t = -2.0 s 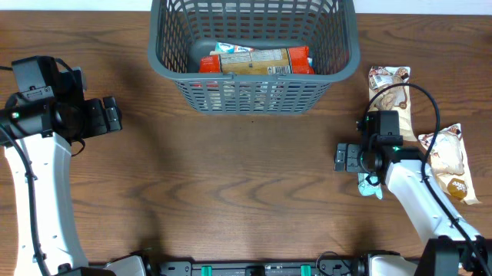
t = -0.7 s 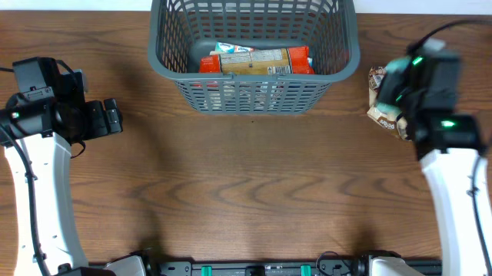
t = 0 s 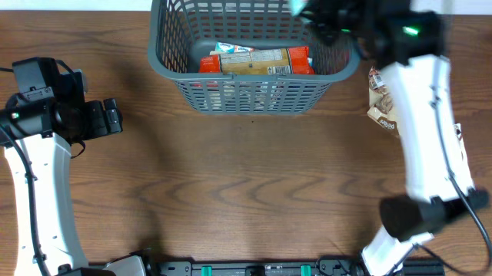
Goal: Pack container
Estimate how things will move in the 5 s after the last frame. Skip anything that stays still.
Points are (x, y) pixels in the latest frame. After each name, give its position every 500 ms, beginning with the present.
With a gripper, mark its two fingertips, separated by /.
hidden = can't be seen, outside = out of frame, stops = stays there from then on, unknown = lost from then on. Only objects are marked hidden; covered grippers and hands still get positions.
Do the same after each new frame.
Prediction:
small teal packet: (300, 6) (254, 51) (258, 71) (260, 76) stops
beige and brown snack pouch: (391, 102) (391, 102) (391, 102) (391, 102) (391, 102) (391, 102) (389, 102) (391, 97) (408, 63) (354, 36) (258, 39)
right gripper: (301, 15)/(307, 5) (256, 58)/(252, 40) (252, 66)/(250, 32) (375, 43)/(371, 15) (409, 56)/(440, 14) (390, 75)/(422, 46) (374, 89)/(397, 75) (378, 90)/(393, 80) (398, 61)/(411, 47) (350, 40)/(352, 20) (259, 50)/(260, 31)

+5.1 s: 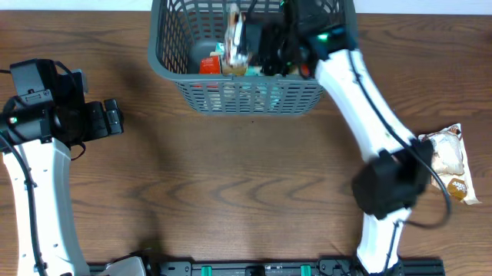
beige and brown snack pouch: (238, 41) (242, 57) (257, 59) stops
beige and brown snack pouch: (450, 163) (450, 163) (450, 163) (450, 163) (450, 163) (450, 163) (450, 163) (450, 163) (449, 161) (450, 158) (446, 150)
right gripper: (240, 54)/(241, 35) (241, 69)/(238, 51) (289, 47)/(291, 11) (419, 66)/(447, 42) (478, 105)/(490, 89) (452, 135)/(485, 117) (435, 150)/(466, 129) (433, 159)/(464, 139) (432, 164)/(460, 148) (439, 163)/(458, 151) (437, 157)/(452, 146)

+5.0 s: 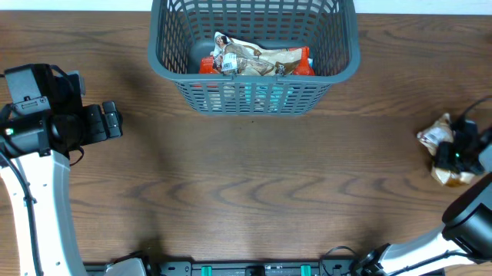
beige and brown snack pouch: (446, 150) (424, 44) (314, 17) (283, 31) (269, 39) (274, 39) stops
left gripper: (114, 103)/(79, 74) (114, 103)/(79, 74) (114, 103)/(79, 74) (114, 104)/(79, 75) (114, 104)/(79, 75) (113, 104)/(79, 74) (119, 95)/(85, 66) (148, 121)/(94, 100) (156, 155)/(88, 146) (154, 161)/(84, 156) (154, 163)/(83, 158)
right gripper: (437, 157)/(452, 146) (425, 55)/(438, 34) (323, 28)/(332, 11) (296, 34)/(291, 11) (276, 36)/(266, 9) (330, 17)/(335, 3) (440, 21)/(468, 1) (428, 58)/(474, 22) (383, 123)/(420, 95) (346, 146)/(370, 118) (339, 148)/(361, 120)

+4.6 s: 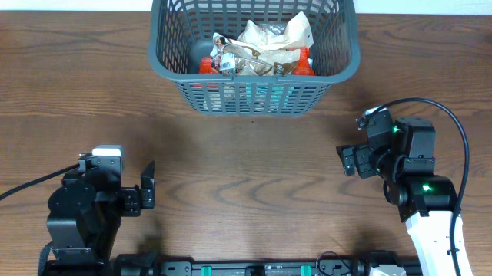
left gripper: (154, 161)/(83, 156) (154, 163)/(84, 158) (154, 164)/(84, 159) (154, 164)/(84, 159) (154, 164)/(84, 159) (154, 164)/(84, 159) (154, 164)/(84, 159) (154, 164)/(84, 159) (154, 164)/(84, 159) (153, 179)/(81, 182) (155, 148)/(95, 149)
right gripper: (339, 148)/(361, 120) (340, 148)/(361, 120) (341, 149)/(375, 127) (342, 149)/(400, 140) (335, 158)/(389, 147) (336, 159)/(389, 151) (342, 157)/(396, 154) (349, 154)/(402, 157) stops

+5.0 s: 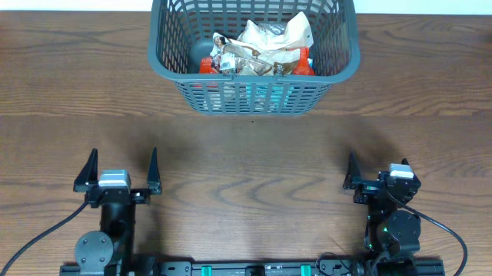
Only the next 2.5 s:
left gripper: (155, 148)/(95, 149) (170, 153)/(117, 150) (175, 154)/(125, 151) stops

